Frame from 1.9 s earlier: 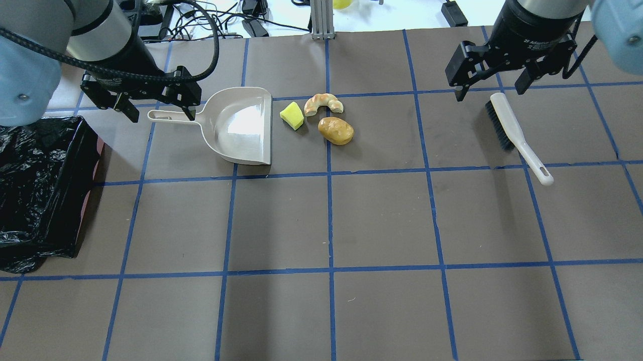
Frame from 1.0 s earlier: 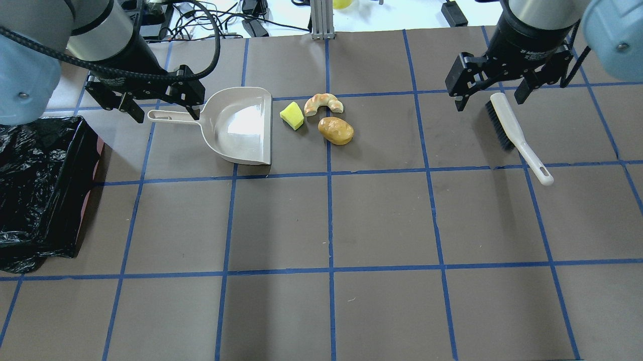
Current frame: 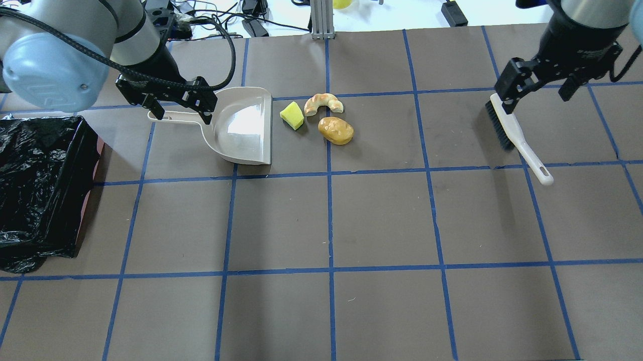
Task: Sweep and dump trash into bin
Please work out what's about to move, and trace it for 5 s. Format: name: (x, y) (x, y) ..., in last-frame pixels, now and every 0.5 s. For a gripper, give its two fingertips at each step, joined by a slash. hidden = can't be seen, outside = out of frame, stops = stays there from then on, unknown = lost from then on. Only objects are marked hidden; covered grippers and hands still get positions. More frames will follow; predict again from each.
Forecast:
robot's left gripper: (166, 118)/(209, 122) (177, 108)/(213, 120) (170, 97)/(189, 122) (180, 98)/(180, 128) (185, 105)/(181, 134) (186, 108)/(181, 136) (185, 115)/(182, 135) (184, 119)/(183, 129) stops
robot's right gripper: (510, 111)/(562, 99) (557, 130)/(602, 115) (558, 152)/(594, 140) (547, 157)/(581, 147) (533, 158)/(568, 150) (529, 167)/(563, 159) (522, 169)/(555, 161) (519, 170)/(547, 163) (520, 170)/(547, 163) (522, 170)/(544, 165) (526, 169)/(539, 166)

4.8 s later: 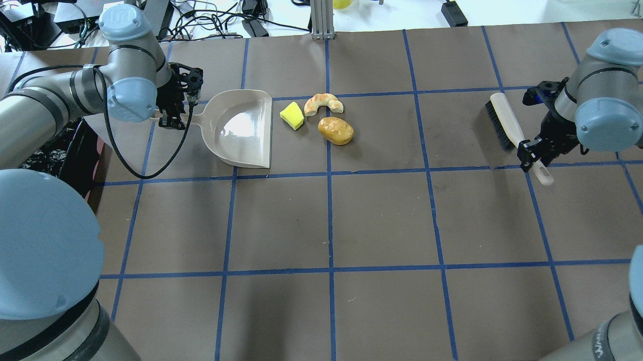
white hand brush with black bristles: (514, 133) (513, 132) (489, 118) (445, 114) (405, 123) (386, 125) (369, 126) (351, 127) (329, 127) (302, 129) (276, 134)
curved croissant: (323, 103) (323, 103) (323, 103) (323, 103) (323, 103) (323, 103) (323, 103) (321, 103) (310, 103) (297, 103) hidden
golden-brown potato: (336, 130) (336, 130) (336, 130) (336, 130) (336, 130) (336, 130) (336, 130) (324, 134) (310, 138) (287, 141) (269, 143)
robot's right gripper: (523, 170)/(542, 165) (529, 167)/(538, 164) (503, 152)/(514, 151) (446, 148)/(457, 147) (403, 155)/(414, 156) (382, 157)/(393, 157) (367, 157)/(377, 158) (349, 155)/(359, 156) (324, 158)/(334, 159) (295, 158)/(305, 160) (266, 165)/(276, 167)

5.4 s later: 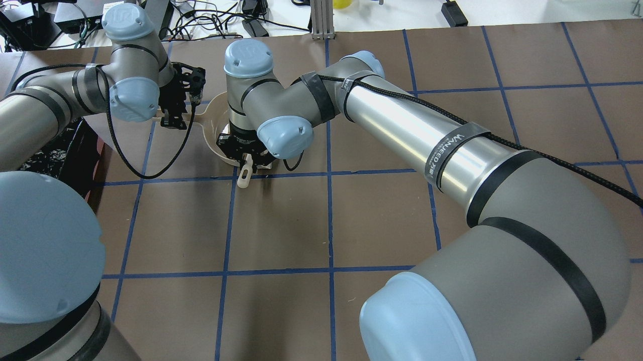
white hand brush with black bristles: (256, 138) (231, 138) (244, 127) (262, 114) (299, 107) (308, 109) (297, 115) (278, 125) (257, 136) (263, 125) (314, 94)
yellow sponge piece: hidden hidden hidden hidden (245, 122) (245, 122) (245, 122) (240, 123) (226, 124) (224, 124) (217, 120)
curved croissant: hidden hidden hidden hidden (277, 108) (277, 108) hidden hidden hidden (247, 117) (241, 113)
robot's right gripper: (243, 169)/(254, 171) (216, 168)/(226, 171) (223, 158)/(234, 161) (258, 147)/(268, 149) (304, 137)/(314, 137) (308, 141)/(318, 141) (298, 146)/(308, 146) (281, 158)/(291, 157) (260, 168)/(270, 168) (264, 157)/(275, 157) (313, 128)/(324, 128)

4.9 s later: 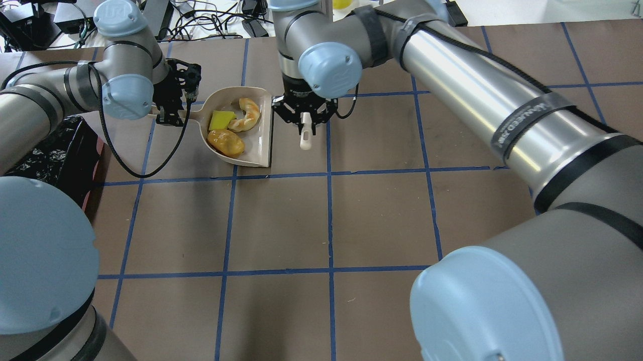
beige dustpan: (229, 124) (193, 118) (115, 127) (32, 139) (5, 147) hidden hidden hidden (6, 121) (72, 128) (174, 129)
white hand brush with black bristles: (303, 97) (394, 74) (462, 82) (503, 97) (510, 108) (510, 114) (510, 117) stops
yellow sponge piece: (221, 120) (187, 114) (110, 123) (24, 133) hidden hidden hidden (36, 160) (30, 165) stops
curved croissant: (245, 114) (213, 107) (140, 115) (58, 125) (7, 131) hidden (20, 170) hidden hidden hidden hidden
golden-brown potato: (225, 142) (189, 138) (106, 149) (16, 163) hidden (39, 188) (5, 211) (7, 214) (7, 214) (7, 214) hidden
robot's left gripper: (182, 116)/(180, 126) (144, 109)/(142, 120) (58, 115)/(54, 127) outside outside outside outside outside outside (4, 80)/outside (125, 107)/(119, 117)
robot's right gripper: (305, 132)/(315, 132) (397, 106)/(408, 105) (481, 113)/(493, 112) (512, 133)/(523, 132) (518, 143)/(529, 142) (518, 148)/(528, 147) (517, 151)/(527, 150) (517, 151)/(527, 150) (512, 148)/(537, 146) (525, 128)/(567, 125) (546, 109)/(600, 109)

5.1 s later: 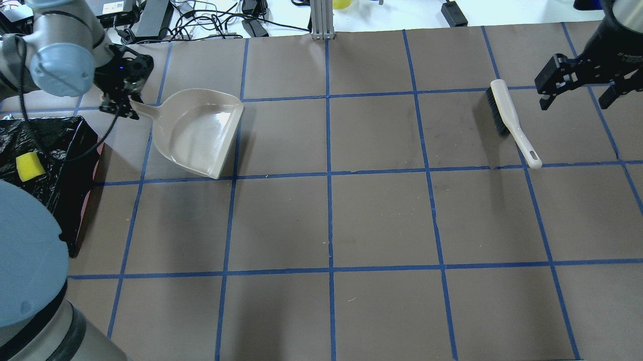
beige dustpan: (190, 129) (226, 131) (230, 127) stops
robot's left gripper: (139, 109)/(133, 119) (181, 119)/(178, 129) (184, 119)/(182, 129) (184, 118)/(182, 127) (184, 117)/(182, 127) (184, 117)/(183, 128) (184, 108)/(181, 132) (168, 105)/(174, 131) (144, 125)/(165, 150) (121, 151)/(162, 162) (105, 140)/(159, 133)
robot's right gripper: (543, 107)/(598, 106) (484, 107)/(539, 104) (467, 112)/(522, 108) (468, 110)/(525, 107) (459, 109)/(515, 107) (458, 110)/(514, 108) (460, 111)/(517, 109) (462, 111)/(519, 108) (462, 112)/(519, 110) (462, 120)/(519, 117) (462, 120)/(519, 118)

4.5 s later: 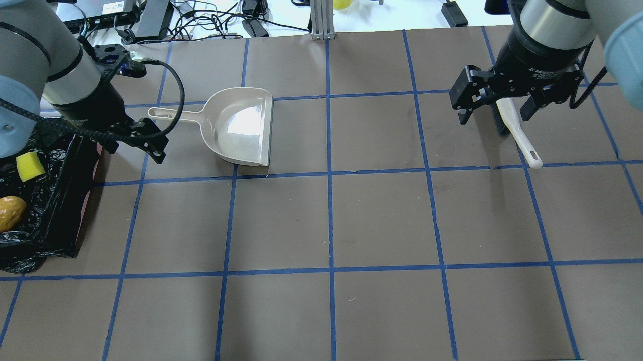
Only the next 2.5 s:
robot's left gripper: (119, 151)/(162, 161) (106, 139)/(160, 132) (131, 131)/(186, 126) (134, 114)/(187, 113) stops

